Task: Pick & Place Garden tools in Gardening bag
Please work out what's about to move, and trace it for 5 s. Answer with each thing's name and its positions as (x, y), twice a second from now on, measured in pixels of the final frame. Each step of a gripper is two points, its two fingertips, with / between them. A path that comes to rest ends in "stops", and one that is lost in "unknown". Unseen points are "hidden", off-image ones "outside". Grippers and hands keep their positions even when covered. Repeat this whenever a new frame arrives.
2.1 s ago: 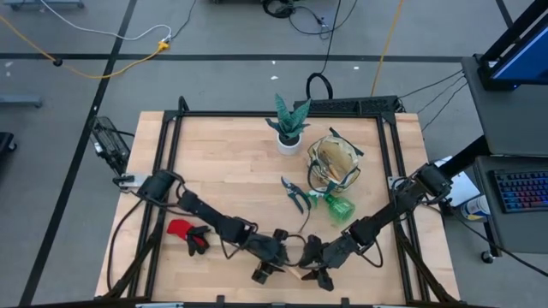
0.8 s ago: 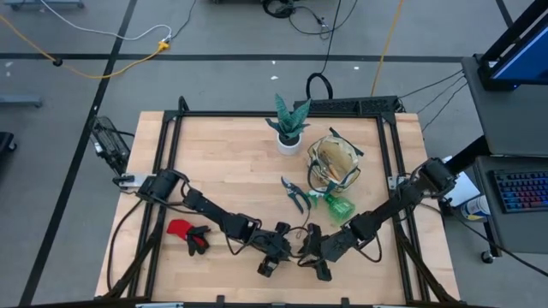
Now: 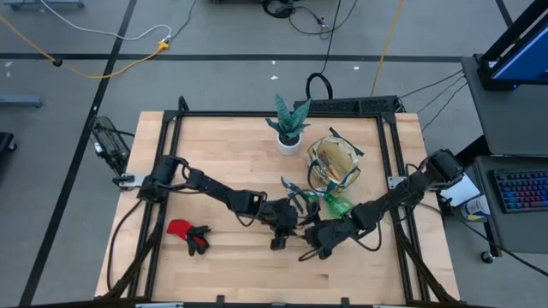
wooden-handled garden trowel: (289, 230) (290, 224) (292, 223) (292, 222) (293, 222) (295, 220) (297, 216) (303, 206) (312, 185) (322, 164) (326, 167)
robot's left gripper: (297, 230)/(296, 233) (300, 222)/(300, 226) (302, 220)/(302, 224) (302, 220)/(302, 225) (302, 217)/(302, 225) (303, 206)/(304, 215) (293, 193)/(294, 201) (285, 176)/(288, 185) (279, 172)/(281, 181) (271, 167)/(274, 176) (270, 167)/(273, 175)
robot's right gripper: (300, 236)/(298, 226) (306, 226)/(304, 216) (304, 223)/(303, 219) (304, 224)/(303, 220) (305, 227)/(304, 223) (305, 230)/(305, 226) (306, 223)/(306, 220) (310, 208)/(311, 204) (316, 184)/(317, 181) (326, 168)/(328, 165) (339, 168)/(342, 166)

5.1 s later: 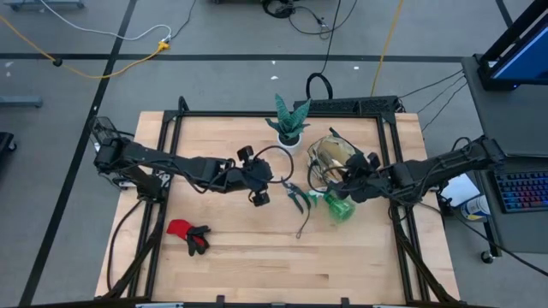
wooden-handled garden trowel: (327, 169) (326, 166) (326, 162) (326, 159) (324, 158) (323, 158) (323, 160) stops
robot's left gripper: (270, 167)/(273, 175) (270, 167)/(273, 175) (271, 166)/(274, 175) (272, 166)/(275, 175) (272, 166)/(275, 175) (271, 166)/(274, 175) (272, 167)/(274, 176) (271, 167)/(274, 176) (262, 169)/(266, 178) (253, 171)/(257, 179) (245, 166)/(249, 175)
robot's right gripper: (338, 169)/(341, 167) (333, 169)/(335, 167) (331, 167)/(334, 165) (332, 164)/(335, 162) (331, 164)/(333, 162) (329, 168)/(332, 165) (327, 168)/(332, 163) (327, 167)/(332, 162) (321, 169)/(324, 162) (316, 171)/(318, 164) (302, 194)/(303, 186)

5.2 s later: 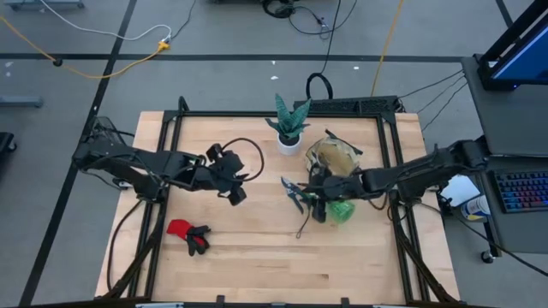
robot's right gripper: (300, 199)/(301, 192) (303, 200)/(305, 193) (308, 205)/(310, 198) (303, 215)/(304, 208) (296, 229)/(293, 221) (295, 215)/(294, 202) (302, 201)/(304, 190) (302, 196)/(305, 186) (301, 199)/(304, 189) (301, 197)/(303, 190) (299, 197)/(299, 195)

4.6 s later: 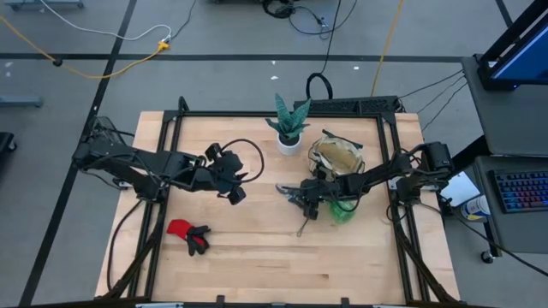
green pruning shears: (295, 198) (295, 200) (298, 183) (308, 161) (316, 137) (320, 124) (324, 119) (328, 120) (329, 131) (330, 143) (333, 152)
robot's right gripper: (301, 197)/(303, 191) (299, 197)/(299, 195) (300, 187)/(301, 185) (313, 161)/(314, 159) (325, 136)/(327, 133) (330, 124)/(332, 122) (333, 119)/(336, 117) (339, 118)/(341, 117) (340, 129)/(342, 127) (342, 141)/(343, 139) (341, 154)/(343, 152)

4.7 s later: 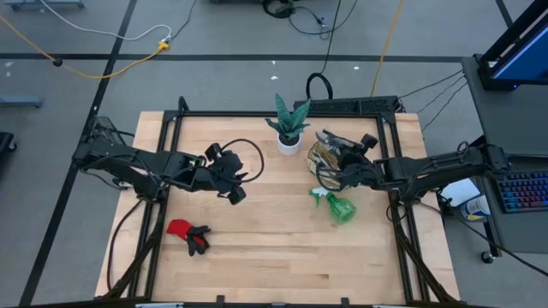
green pruning shears: (330, 147) (334, 155) (337, 163) (339, 168) (338, 170) (337, 170) (337, 170) hidden hidden hidden hidden
robot's right gripper: (341, 145)/(343, 143) (347, 155)/(349, 153) (346, 162)/(347, 160) (344, 166)/(346, 162) (341, 166)/(344, 160) (337, 166)/(341, 159) (334, 167)/(339, 157) (324, 163)/(329, 152) (317, 159)/(323, 148) (312, 197)/(313, 184) (315, 217)/(315, 204)

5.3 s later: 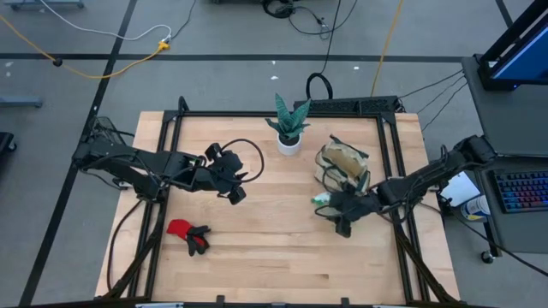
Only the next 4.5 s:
green spray bottle: (341, 208) (354, 217) stops
robot's left gripper: (243, 163)/(248, 172) (243, 163)/(248, 172) (243, 163)/(248, 172) (243, 163)/(248, 172) (245, 164)/(249, 172) (248, 165)/(253, 174) (256, 168)/(260, 177) stops
robot's right gripper: (326, 219)/(327, 208) (338, 239)/(338, 229) (332, 244)/(330, 233) (335, 227)/(337, 217) (337, 228)/(338, 217) (337, 224)/(338, 215) (342, 223)/(342, 217) (344, 224)/(345, 215) (351, 228)/(353, 220) (349, 223)/(350, 216)

